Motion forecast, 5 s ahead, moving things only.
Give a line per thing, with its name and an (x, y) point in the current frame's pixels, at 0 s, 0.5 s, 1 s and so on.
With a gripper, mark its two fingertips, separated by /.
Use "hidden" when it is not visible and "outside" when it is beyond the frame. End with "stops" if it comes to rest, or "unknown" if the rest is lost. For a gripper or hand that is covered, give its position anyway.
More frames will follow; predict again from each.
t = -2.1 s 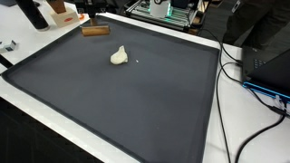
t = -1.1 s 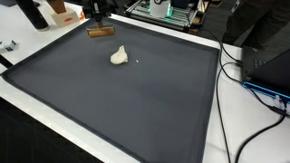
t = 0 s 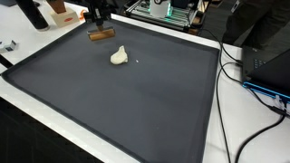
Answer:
wooden dough roller: (101, 33) (100, 33) (99, 33) (98, 33) (95, 32) (96, 29) (101, 25) (107, 22) (113, 19) (116, 23) (123, 34)
black robot gripper: (97, 25)/(103, 24) (95, 25)/(102, 24) (94, 25)/(100, 23) (93, 25)/(98, 22) (89, 21)/(94, 18) (89, 14)/(94, 10) outside outside outside outside (115, 15)/(121, 17)

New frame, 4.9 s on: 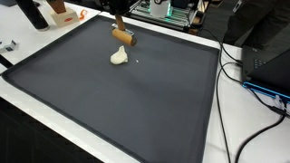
wooden dough roller: (123, 33) (121, 39) (120, 45) (121, 47) (123, 46) (125, 45) (122, 47) (119, 49) (117, 51) (118, 51) (119, 50)
black robot gripper: (115, 14)/(121, 16) (114, 22)/(121, 24) (114, 29)/(120, 31) (115, 32)/(122, 34) (117, 32)/(124, 34) (119, 32)/(126, 34) (116, 33)/(123, 35) (113, 34)/(120, 37) (111, 35)/(118, 38) (112, 36)/(119, 38) (114, 36)/(121, 38)

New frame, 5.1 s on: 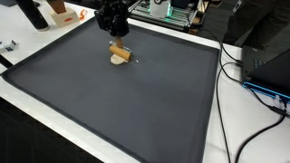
wooden dough roller: (120, 50) (123, 47) (123, 42) (117, 32) (112, 23) (107, 18) (105, 18) (103, 20) (102, 27) (103, 31) (105, 32)
black robot gripper: (115, 35)/(121, 38) (118, 34)/(124, 36) (120, 33)/(126, 35) outside outside outside outside (95, 4)/(100, 1) (96, 14)/(101, 11) (99, 21)/(104, 18) (102, 24)/(107, 21)

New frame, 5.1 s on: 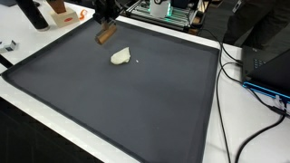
wooden dough roller: (106, 33) (107, 34) (107, 37) (107, 38) (106, 39) (106, 40) (106, 40) (104, 39) (105, 36) (107, 32) (108, 29)
black robot gripper: (102, 24)/(107, 21) (104, 27)/(109, 24) (104, 30)/(109, 27) (104, 32)/(109, 29) (104, 33)/(109, 30) (104, 34)/(109, 31) (104, 34)/(109, 31) (101, 32)/(106, 29) (100, 28)/(105, 24) (99, 20)/(104, 16) (99, 14)/(104, 11)

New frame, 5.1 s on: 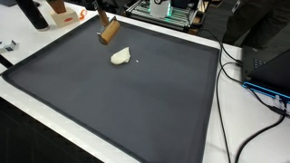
wooden dough roller: (108, 29) (120, 34) (133, 39) (143, 43) (147, 46) (148, 47) (148, 49) (148, 50) (147, 50) (145, 50) (143, 46)
black robot gripper: (99, 14)/(104, 10) (111, 19)/(115, 16) (123, 24)/(127, 21) (132, 29)/(136, 25) (136, 33)/(140, 29) (137, 35)/(141, 31) (137, 37)/(140, 33) (136, 39)/(140, 35) (135, 39)/(138, 35) (134, 39)/(137, 35) (132, 35)/(136, 31)

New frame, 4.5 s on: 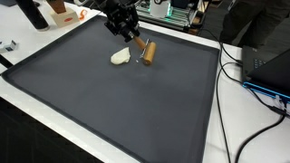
wooden dough roller: (145, 50) (143, 47) (141, 43) (139, 39) (131, 31) (129, 26) (129, 25) (129, 25) (127, 37) (123, 45) (122, 47)
black robot gripper: (134, 39)/(137, 35) (132, 35)/(136, 31) (131, 32)/(135, 28) (129, 27)/(133, 24) (124, 15)/(129, 16) (122, 7)/(127, 9) (121, 5)/(127, 7) (121, 6)/(127, 8) (121, 23)/(127, 25) (118, 33)/(124, 35) (117, 36)/(123, 37)

